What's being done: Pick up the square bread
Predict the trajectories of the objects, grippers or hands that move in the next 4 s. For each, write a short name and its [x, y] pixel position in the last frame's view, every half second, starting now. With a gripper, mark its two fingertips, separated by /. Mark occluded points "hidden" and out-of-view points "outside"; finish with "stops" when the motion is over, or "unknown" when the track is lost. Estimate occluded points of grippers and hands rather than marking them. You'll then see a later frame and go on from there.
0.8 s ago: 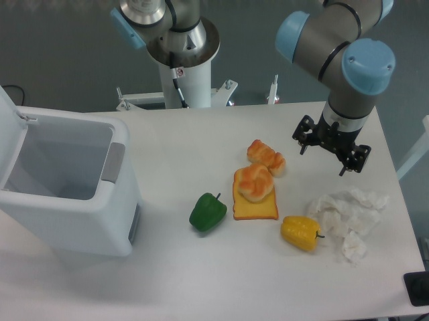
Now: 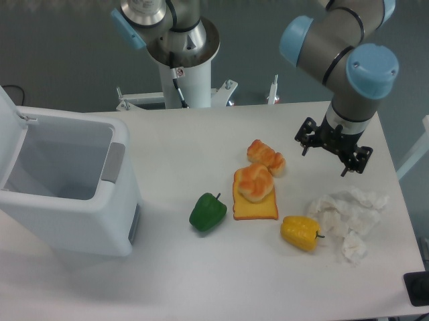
twisted golden bread roll: [266, 157] [266, 157] [266, 157] [266, 157] [266, 157] [266, 157] [269, 158] [276, 161] [304, 169]
gripper: [342, 173]/[307, 154] [323, 169]/[289, 151] [293, 152]/[261, 136] [289, 141]/[257, 133] [292, 157]/[262, 156] [291, 157]/[261, 157] [277, 162]/[266, 161] [284, 161]/[278, 160] [320, 171]/[313, 171]

